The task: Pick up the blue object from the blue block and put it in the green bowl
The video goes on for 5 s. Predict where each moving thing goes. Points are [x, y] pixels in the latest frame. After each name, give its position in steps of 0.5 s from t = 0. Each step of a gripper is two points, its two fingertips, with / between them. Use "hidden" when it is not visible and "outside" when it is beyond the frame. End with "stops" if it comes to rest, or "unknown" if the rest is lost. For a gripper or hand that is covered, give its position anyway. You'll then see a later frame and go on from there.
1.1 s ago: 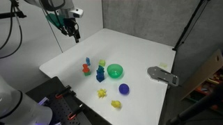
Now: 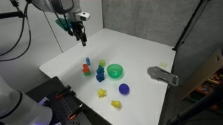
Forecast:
dark teal toy figure: [101, 69] [101, 69] [101, 69] [101, 69] [101, 69] [102, 69] [106, 68] [110, 66] [114, 66] [115, 69] [116, 72]
gripper: [84, 46]/[79, 41] [94, 54]/[89, 48] [100, 63]/[96, 58] [101, 69]/[97, 63] [103, 70]/[99, 65] [102, 70]/[101, 67] [106, 63]/[105, 61] [111, 62]/[111, 60] [113, 67]/[112, 65] [113, 67]/[111, 62] [108, 59]/[106, 54]

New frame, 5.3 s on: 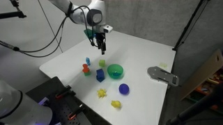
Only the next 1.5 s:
gripper: [103, 54]/[100, 49] [99, 48]/[94, 44] [97, 39]/[88, 35] [95, 28]/[83, 24]

